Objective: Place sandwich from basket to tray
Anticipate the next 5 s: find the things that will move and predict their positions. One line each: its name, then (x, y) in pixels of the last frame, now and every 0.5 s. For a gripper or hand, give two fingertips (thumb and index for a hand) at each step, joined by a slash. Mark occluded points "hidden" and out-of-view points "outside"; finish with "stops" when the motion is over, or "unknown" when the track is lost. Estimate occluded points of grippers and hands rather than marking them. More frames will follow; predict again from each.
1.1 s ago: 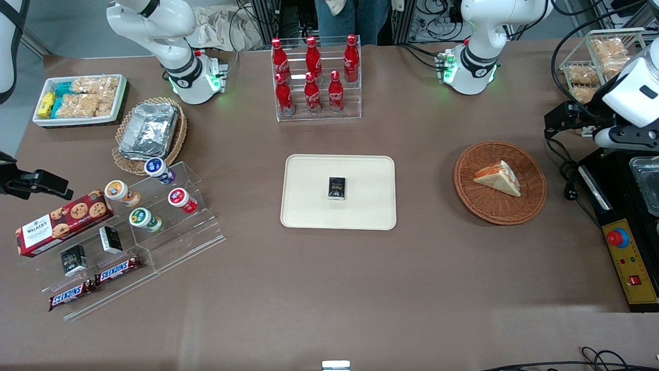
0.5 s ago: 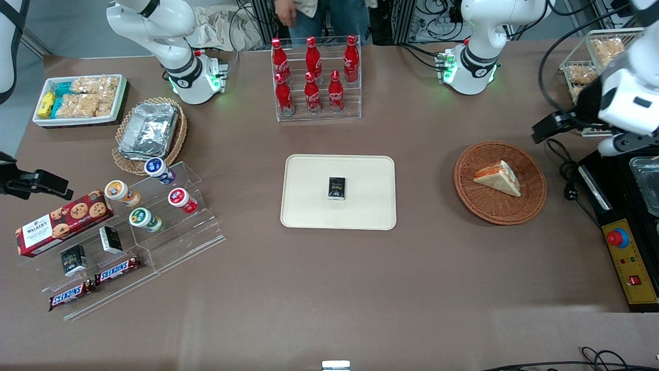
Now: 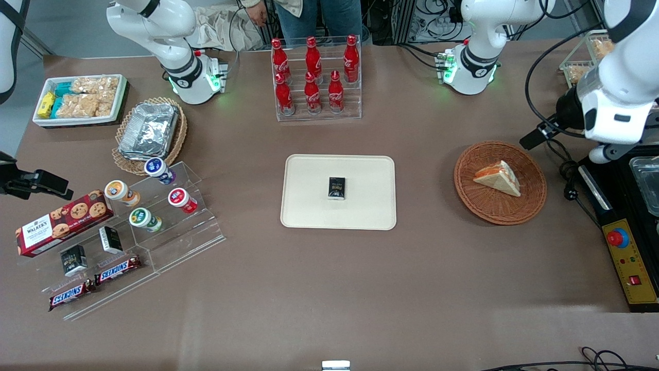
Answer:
triangular sandwich: (499, 178) (499, 178) (499, 178) (499, 179) (498, 179) (496, 174) (490, 164) (447, 159) (405, 170) (386, 185) (386, 185)
person's hand: (265, 19)/(262, 26) (307, 11)/(303, 17) (335, 4)/(331, 9) (311, 15)/(307, 20) (279, 34)/(274, 41) (285, 33)/(284, 39) (334, 24)/(338, 30) (364, 13)/(361, 19) (341, 5)/(338, 11) (328, 10)/(324, 16) (300, 21)/(294, 26)
gripper: (524, 146)/(555, 124) (518, 167)/(540, 143) (501, 174)/(517, 150) (494, 176)/(508, 154) (497, 181)/(509, 160) (497, 182)/(502, 173) (490, 161)/(496, 158) (448, 143)/(456, 143) (396, 152)/(403, 153) (384, 170)/(390, 171) (385, 172)/(391, 173)

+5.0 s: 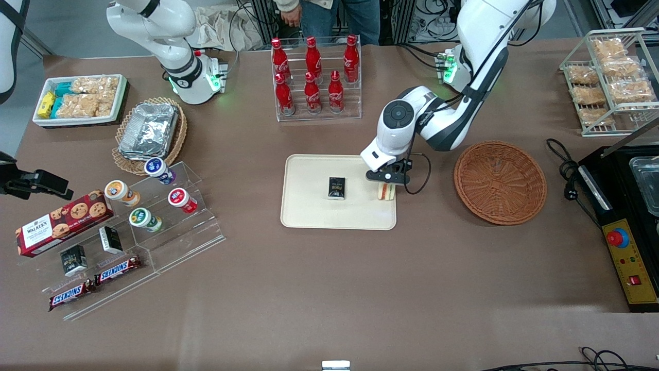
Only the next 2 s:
person's hand: (299, 21)/(293, 26) (349, 15)/(344, 21) (374, 8)/(377, 12) (377, 7)/(378, 12) (375, 8)/(371, 13)
gripper: (385, 172)/(391, 173) (383, 175)/(389, 176) (380, 180)/(406, 179) (385, 180)/(418, 176) (455, 162)/(496, 161)

